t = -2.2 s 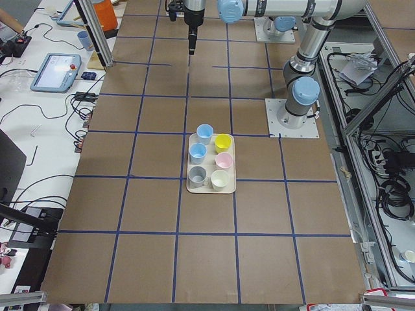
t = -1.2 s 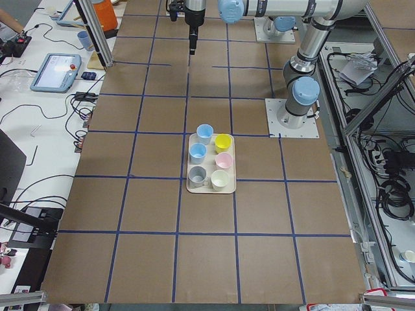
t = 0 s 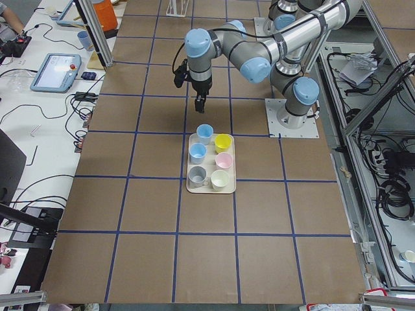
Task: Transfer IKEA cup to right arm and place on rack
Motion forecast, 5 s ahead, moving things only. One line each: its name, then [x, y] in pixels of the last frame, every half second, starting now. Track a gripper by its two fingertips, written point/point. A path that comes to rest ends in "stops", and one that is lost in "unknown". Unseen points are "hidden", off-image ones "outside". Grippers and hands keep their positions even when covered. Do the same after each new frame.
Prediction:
light blue cup: [205, 134] [205, 134] [205, 134] [205, 134] [205, 134] [205, 134] [205, 132] [205, 131] [202, 121] [194, 89] [185, 57]
robot's left gripper: [202, 113]/[206, 96] [202, 136]/[206, 119] [205, 142]/[207, 125] [207, 143]/[208, 127] [208, 144]/[208, 129] [208, 143]/[208, 131] [209, 142]/[209, 134] [208, 139]/[208, 138] [201, 134]/[201, 134] [191, 101]/[191, 100] [183, 61]/[183, 61]
robot's right gripper: outside outside outside outside outside outside/[202, 0] outside/[201, 1] outside/[201, 1] outside/[202, 0] outside outside

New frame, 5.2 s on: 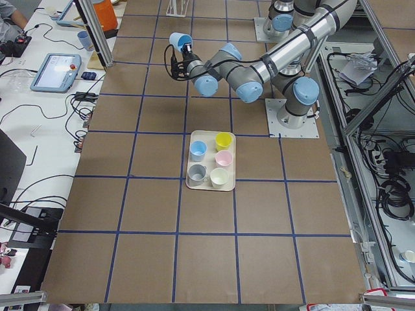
light blue cup: [180, 41] [190, 26] [197, 14] [196, 10] [196, 5] [196, 5] [197, 5] [196, 6] [196, 8] [193, 7] [189, 5]
robot's left gripper: [183, 43]/[183, 42] [193, 27]/[193, 26] [199, 23]/[199, 22] [197, 16]/[197, 16] [198, 12]/[198, 11] [198, 12]/[198, 11] [198, 12]/[198, 11] [199, 13]/[198, 10] [200, 19]/[198, 5] [201, 23]/[198, 5] [202, 23]/[198, 5]
robot's right gripper: outside outside outside [180, 3]/[198, 5] [184, 7]/[202, 9] [184, 6]/[203, 6] [187, 6]/[206, 6] [189, 7]/[204, 8] [189, 7]/[203, 8] [187, 6]/[201, 6] outside

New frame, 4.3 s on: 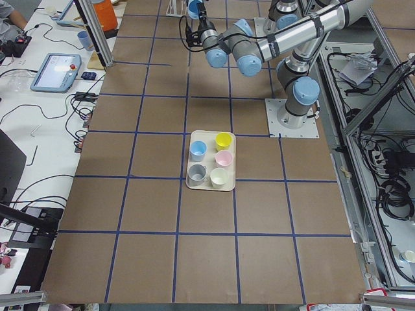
light blue cup: [195, 8] [191, 6] [187, 3] [183, 1] hidden hidden hidden hidden hidden hidden hidden
robot's left gripper: [201, 21]/[198, 5] [202, 23]/[198, 5] [202, 23]/[198, 5] [204, 27]/[201, 8] [200, 43]/[197, 23] [194, 63]/[194, 48] [190, 49]/[195, 38] [195, 49]/[199, 38] stops
robot's right gripper: [188, 7]/[202, 7] [184, 2]/[197, 2] outside outside outside outside outside outside outside outside outside

